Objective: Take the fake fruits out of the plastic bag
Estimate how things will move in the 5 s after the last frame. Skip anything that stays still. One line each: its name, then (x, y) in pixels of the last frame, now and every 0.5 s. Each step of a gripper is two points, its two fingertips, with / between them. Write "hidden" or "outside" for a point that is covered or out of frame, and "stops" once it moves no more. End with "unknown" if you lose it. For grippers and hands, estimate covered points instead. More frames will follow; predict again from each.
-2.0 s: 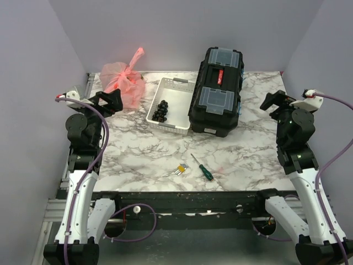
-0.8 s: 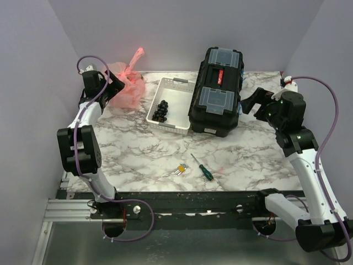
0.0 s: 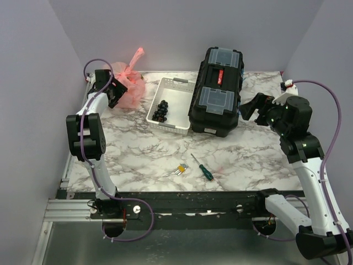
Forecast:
pink plastic bag: (123, 83) (123, 83) (125, 85) (125, 109) (130, 126) (133, 137) (134, 139) (135, 142) (139, 148) (141, 152) (141, 152)
robot's left gripper: (116, 101)/(124, 91) (117, 97)/(120, 94) (120, 102)/(120, 102) (125, 129)/(125, 129) (137, 141)/(137, 141) (142, 155)/(149, 151) (115, 136)/(129, 135) (108, 128)/(124, 124) (116, 126)/(131, 124) (130, 136)/(141, 138) (122, 130)/(138, 131)
robot's right gripper: (240, 107)/(258, 110) (239, 109)/(257, 114) (237, 113)/(254, 118) (234, 115)/(251, 121) (226, 114)/(241, 118) (184, 129)/(201, 124) (150, 138)/(166, 131) (134, 140)/(145, 134) (153, 154)/(153, 154) (155, 154)/(155, 154) (148, 152)/(154, 147)

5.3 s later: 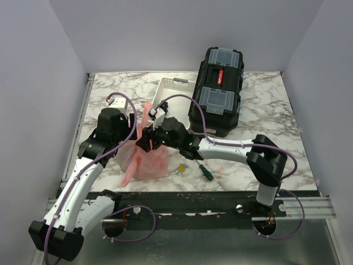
pink plastic bag: (142, 153) (145, 154) (147, 155) (149, 154) (152, 155) (157, 159) (156, 159) (154, 155) (150, 152) stops
robot's left gripper: (119, 127)/(134, 128) (124, 129)/(141, 130) (135, 136)/(148, 138) (143, 138)/(143, 138) (130, 130)/(130, 130) (141, 132)/(152, 135) (147, 141)/(158, 144) (144, 136)/(144, 136) (132, 129)/(132, 129) stops
robot's right gripper: (136, 144)/(145, 137) (148, 149)/(148, 149) (150, 149)/(150, 149) (151, 148)/(151, 148) (166, 156)/(166, 156) (170, 158)/(170, 158) (164, 152)/(164, 152) (161, 150)/(161, 150) (170, 154)/(172, 153) (153, 146)/(163, 139) (151, 151)/(156, 147)

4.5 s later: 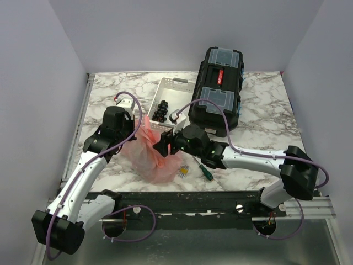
pink plastic bag: (151, 152) (150, 153) (150, 153) (151, 154) (155, 156) stops
robot's left gripper: (134, 129)/(134, 129) (133, 129)/(133, 129) (125, 127)/(125, 127) (128, 127)/(140, 127) (144, 137)/(156, 135) (147, 136)/(159, 132) (153, 135)/(153, 135) (130, 120)/(130, 120) (133, 132)/(147, 131) (133, 150)/(146, 147) (141, 147)/(141, 147)
robot's right gripper: (153, 146)/(163, 139) (151, 151)/(156, 147) (165, 154)/(165, 154) (167, 154)/(167, 154) (167, 154)/(167, 154) (168, 155)/(168, 155) (167, 155)/(167, 155) (163, 162)/(163, 162) (163, 159)/(164, 159) (156, 153)/(164, 147) (144, 145)/(150, 140)

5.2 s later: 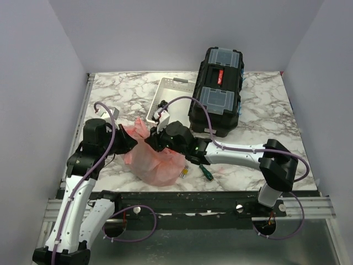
pink plastic bag: (153, 155) (139, 150) (144, 152) (145, 153) (146, 153) (146, 153) (146, 153) (146, 152) (147, 149) (148, 150) (149, 151)
robot's left gripper: (136, 141)/(136, 141) (106, 130)/(106, 130) (113, 131)/(113, 131) (124, 132)/(124, 132) (124, 132)/(124, 132) (124, 133)/(124, 133) (124, 133)/(124, 133) (108, 126)/(109, 126) (105, 127)/(124, 125) (134, 152)/(146, 144) (134, 151)/(145, 136)
robot's right gripper: (145, 140)/(147, 139) (164, 134)/(164, 133) (179, 131)/(184, 129) (175, 128)/(192, 120) (160, 117)/(178, 104) (153, 140)/(163, 125) (154, 132)/(154, 132) (157, 128)/(157, 128) (155, 127)/(155, 127) (155, 130)/(155, 130) (156, 131)/(156, 131)

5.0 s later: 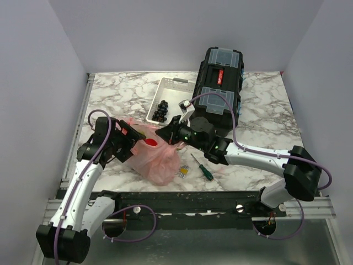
pink plastic bag: (149, 151) (148, 149) (137, 147) (150, 163) (153, 163) (153, 156) (149, 144) (151, 144) stops
green fake fruit: (139, 137) (140, 135) hidden hidden hidden (143, 139) hidden hidden (144, 131) (141, 133) (141, 133)
red fake fruit: (151, 145) (148, 143) hidden (146, 153) (151, 151) (153, 149) (153, 141) (153, 140) (154, 139) (154, 139) hidden
robot's left gripper: (134, 151)/(145, 136) (132, 138)/(132, 138) (122, 133)/(122, 133) (138, 141)/(138, 141) (144, 134)/(144, 134) (140, 138)/(146, 140) (118, 137)/(135, 136) (131, 139)/(146, 134) (132, 127)/(132, 127) (118, 130)/(118, 130) (121, 133)/(121, 133)
robot's right gripper: (156, 132)/(156, 132) (163, 128)/(163, 128) (180, 118)/(180, 118) (158, 126)/(160, 124) (148, 142)/(160, 131) (147, 134)/(150, 131) (154, 112)/(154, 112) (152, 111)/(152, 111) (157, 110)/(157, 110) (153, 111)/(160, 106) (143, 126)/(149, 121)

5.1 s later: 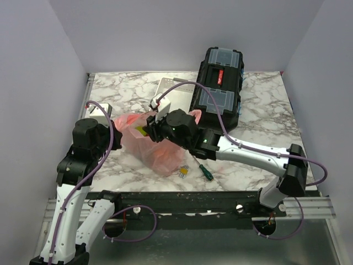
pink plastic bag: (152, 142) (151, 145) (150, 147) (150, 147) (150, 146) (151, 146) (152, 146) (153, 150) stops
green fake fruit: (141, 132) (141, 135) hidden (141, 138) (144, 132) (145, 131) (146, 136) (146, 155) hidden hidden hidden
red fake fruit: hidden (151, 140) hidden (151, 140) (151, 138) (152, 138) (153, 140) (158, 148) hidden hidden (153, 144)
robot's left gripper: (121, 133)/(121, 133) (116, 133)/(116, 133) (110, 141)/(124, 138) (102, 146)/(121, 140) (127, 152)/(142, 146) (133, 141)/(146, 136) (137, 147)/(137, 147) (136, 163)/(136, 163) (147, 177)/(147, 177) (148, 174)/(148, 174) (147, 172)/(147, 172)
robot's right gripper: (143, 127)/(148, 124) (145, 152)/(148, 149) (145, 169)/(150, 164) (138, 159)/(146, 155) (137, 154)/(144, 151) (140, 156)/(147, 153) (141, 145)/(150, 142) (155, 154)/(163, 150) (155, 153)/(169, 146) (158, 151)/(170, 143) (147, 151)/(153, 146)

